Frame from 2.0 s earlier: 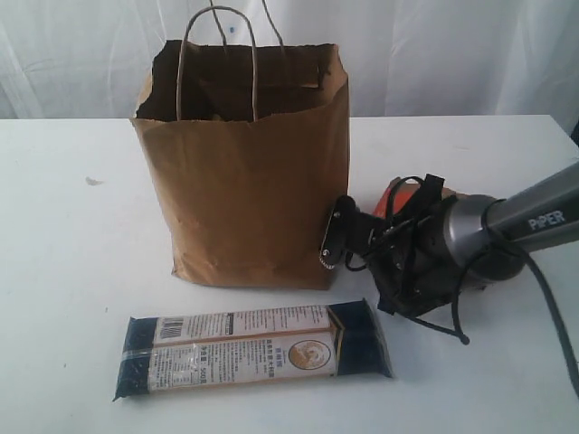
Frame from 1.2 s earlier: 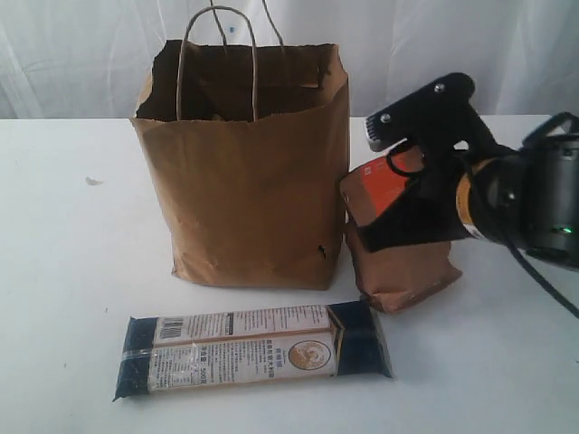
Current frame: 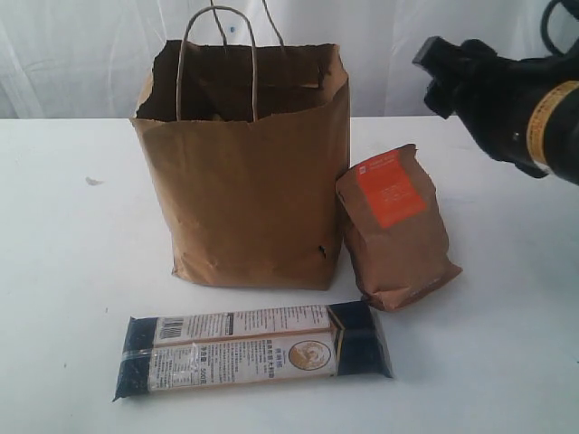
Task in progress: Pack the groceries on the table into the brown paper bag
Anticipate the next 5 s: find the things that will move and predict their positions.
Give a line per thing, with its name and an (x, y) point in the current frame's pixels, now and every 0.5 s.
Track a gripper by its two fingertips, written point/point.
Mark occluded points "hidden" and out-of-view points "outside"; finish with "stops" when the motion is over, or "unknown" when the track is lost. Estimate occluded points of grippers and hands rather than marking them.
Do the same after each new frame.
brown pouch with orange label: (396, 229) (396, 229) (396, 229) (396, 229) (400, 236) (415, 252) (452, 286) (463, 309) (454, 313) stops
robot's right gripper: (432, 81)/(492, 121) (390, 110)/(441, 147) (369, 130)/(414, 163) (370, 147)/(411, 170) (361, 138)/(401, 161) (377, 180)/(412, 194) (406, 212)/(415, 213) (447, 206)/(447, 206) (416, 254)/(447, 247) (350, 293)/(405, 276) (337, 295)/(382, 274)

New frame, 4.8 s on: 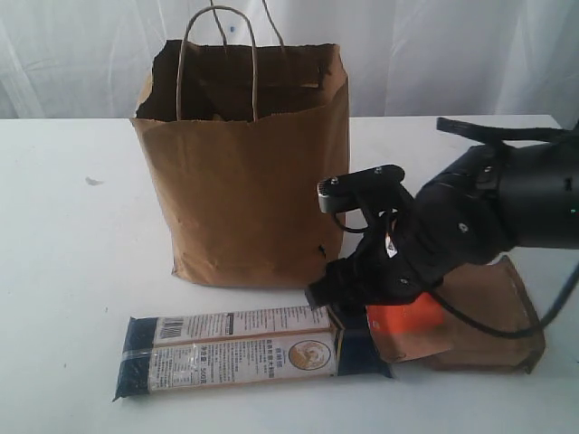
brown pouch with orange label: (454, 313) (458, 313) (474, 306) (471, 285) (476, 302) (474, 316) (472, 321) (472, 320) (471, 319) (468, 317) (445, 231)
robot's right gripper: (334, 303)/(384, 285) (348, 305)/(390, 283) (383, 304)/(393, 298) (389, 250)/(389, 250) (468, 233)/(469, 232) (465, 242)/(465, 242) (432, 275)/(468, 245) (426, 297)/(485, 245) (434, 347)/(486, 295) (446, 345)/(483, 308) (435, 270)/(477, 240)

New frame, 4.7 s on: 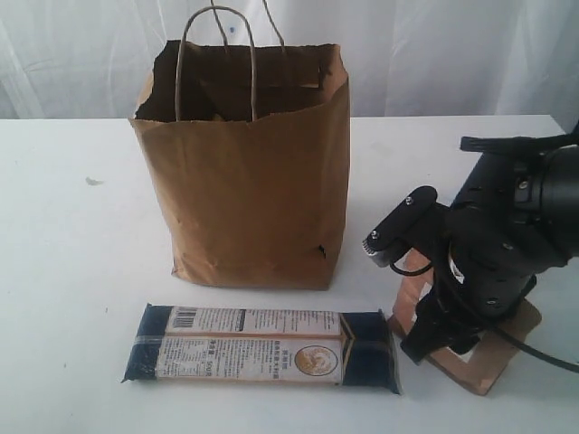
brown pouch with orange label: (466, 316) (432, 174) (398, 32) (359, 23) (318, 47) (286, 70) (286, 86) (284, 80) (280, 76) (284, 72) (288, 69)
robot's right gripper: (442, 340)/(479, 304) (422, 180)/(471, 152) outside (299, 0)/outside (280, 53)/(325, 30) (264, 99)/(302, 76) (263, 114)/(301, 88) (255, 84)/(302, 57) (242, 52)/(294, 24) (250, 15)/outside (287, 6)/outside

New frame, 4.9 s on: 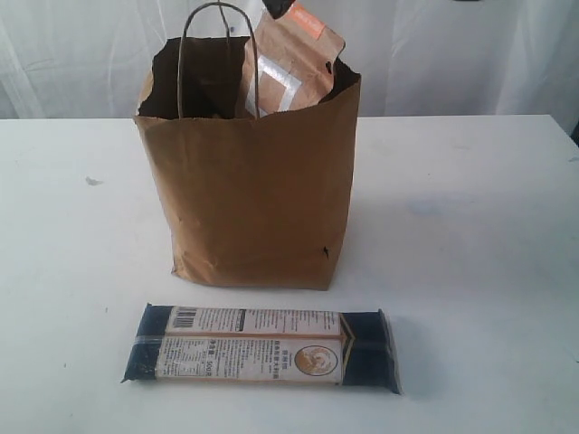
robot's right gripper: (272, 6)/outside (392, 14)/outside (522, 185)/outside (515, 201)/outside (510, 71)/(577, 57) (540, 162)/outside (539, 274)/outside (553, 332)/outside (569, 330)/outside (568, 334)/outside (568, 335)/outside

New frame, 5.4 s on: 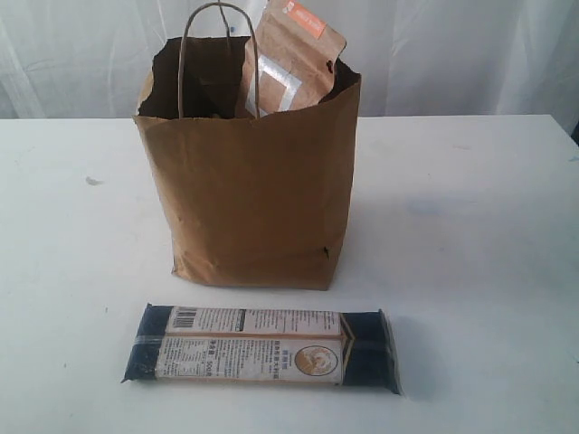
robot's left gripper: outside outside outside outside outside outside/(21, 410) (135, 329)/(148, 395) (262, 295)/(289, 366) (317, 308)/(343, 388) (342, 310)/(368, 387) (351, 308)/(382, 380)

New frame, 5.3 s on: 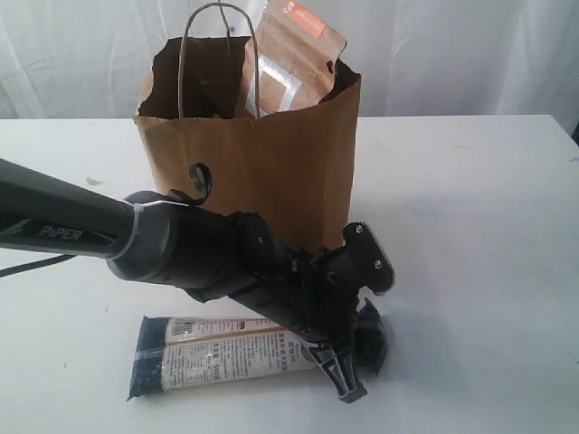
blue and white spaghetti pack: (259, 349) (288, 333) (273, 314) (141, 249) (14, 128) (19, 33) (35, 23) (19, 55) (37, 68) (72, 46) (106, 24)
robot's left gripper: (354, 324)/(379, 364) (368, 302)/(393, 336) (388, 210)/(420, 247) (190, 152)/(226, 186) outside outside outside outside outside outside outside

